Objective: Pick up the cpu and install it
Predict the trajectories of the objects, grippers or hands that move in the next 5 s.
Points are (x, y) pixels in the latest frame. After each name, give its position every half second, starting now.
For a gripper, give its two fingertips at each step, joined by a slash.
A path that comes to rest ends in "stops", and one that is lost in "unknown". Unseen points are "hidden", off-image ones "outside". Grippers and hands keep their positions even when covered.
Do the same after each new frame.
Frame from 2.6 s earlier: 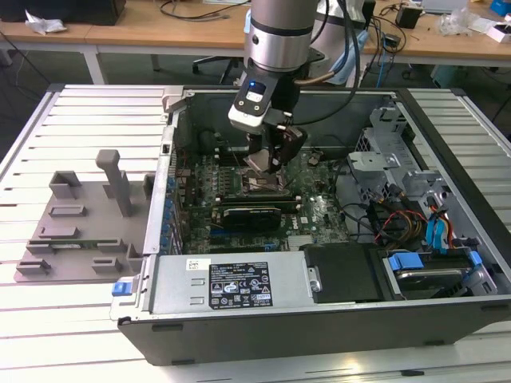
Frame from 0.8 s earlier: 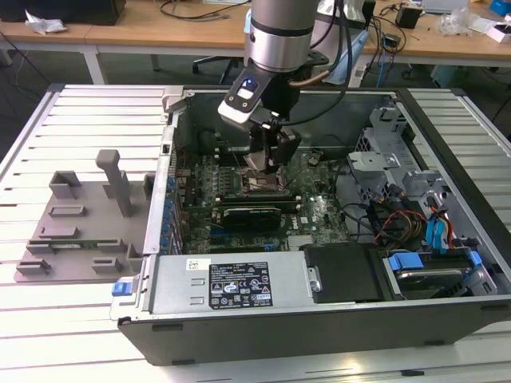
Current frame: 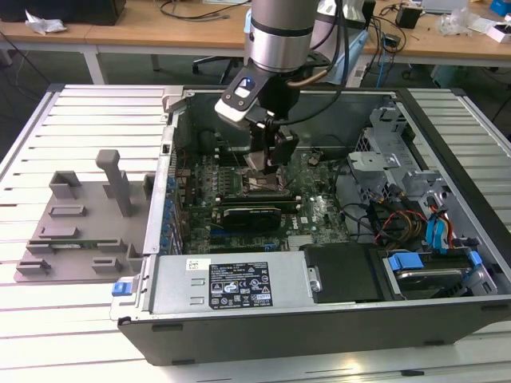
square silver CPU chip: (260, 161) (260, 161) (260, 161) (260, 160) (260, 160) (260, 160) (260, 157) (260, 155) (260, 153) stops
gripper: (268, 173)/(257, 157) (267, 173)/(257, 156) (267, 174)/(258, 156) (266, 174)/(258, 156) (263, 175)/(260, 157) (263, 175)/(260, 157) (263, 174)/(260, 156) (262, 168)/(259, 151) (262, 165)/(259, 148) stops

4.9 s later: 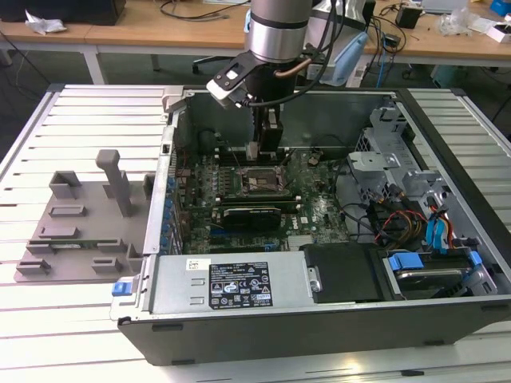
square silver CPU chip: (260, 151) (260, 150) (260, 150) (260, 151) (261, 155) (261, 160) (262, 164) (262, 168) (262, 171) (262, 174) (262, 176)
gripper: (262, 162)/(258, 146) (262, 162)/(258, 146) (261, 161)/(258, 145) (261, 161)/(258, 146) (263, 165)/(260, 149) (264, 170)/(260, 154) (264, 175)/(261, 159) (264, 179)/(261, 163) (264, 182)/(260, 166) (264, 185)/(260, 170) (264, 188)/(261, 173)

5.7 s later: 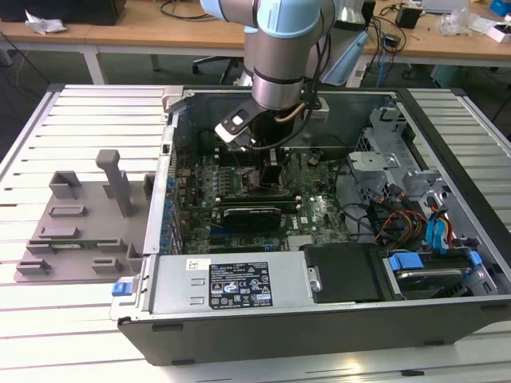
gripper: (263, 190)/(260, 174) (263, 191)/(260, 175) (264, 192)/(260, 172) (264, 191)/(260, 170) (263, 190)/(260, 170) (263, 190)/(260, 169) (263, 189)/(260, 169) (264, 185)/(260, 165) (263, 174)/(261, 164) (263, 165)/(263, 165) (263, 160)/(263, 160)

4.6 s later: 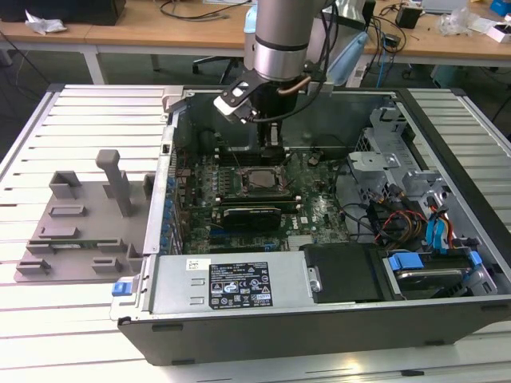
gripper: (263, 165)/(263, 164) (263, 159)/(263, 159) (264, 150)/(264, 150) (265, 142)/(265, 142) (265, 141)/(265, 141) (265, 141)/(265, 141) (265, 141)/(265, 141) (267, 141)/(267, 141) (273, 141)/(273, 141) (280, 141)/(280, 141) (289, 141)/(289, 141)

